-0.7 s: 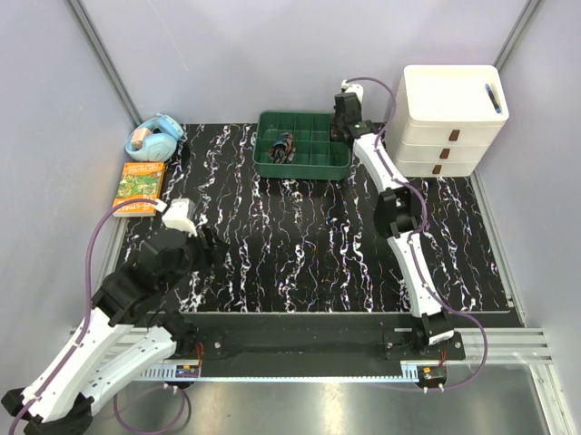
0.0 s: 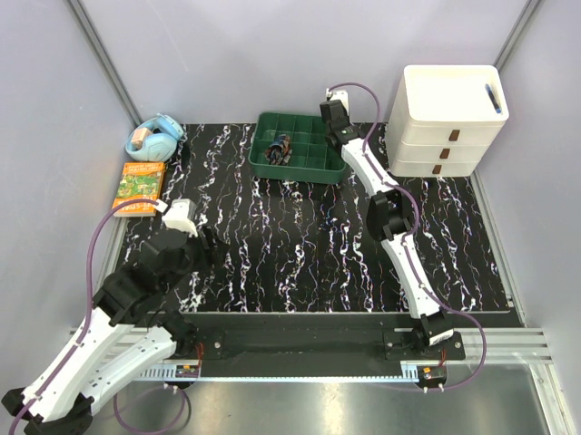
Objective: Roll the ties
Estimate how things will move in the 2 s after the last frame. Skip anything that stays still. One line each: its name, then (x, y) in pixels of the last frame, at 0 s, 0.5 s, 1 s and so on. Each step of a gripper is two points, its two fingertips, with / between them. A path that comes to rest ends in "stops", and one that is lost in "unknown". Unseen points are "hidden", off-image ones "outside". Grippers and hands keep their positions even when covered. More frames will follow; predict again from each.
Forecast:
robot's right gripper: (341, 135)/(341, 135) (338, 136)/(341, 136) (334, 129)/(348, 127) (331, 106)/(352, 106) (331, 168)/(357, 170)

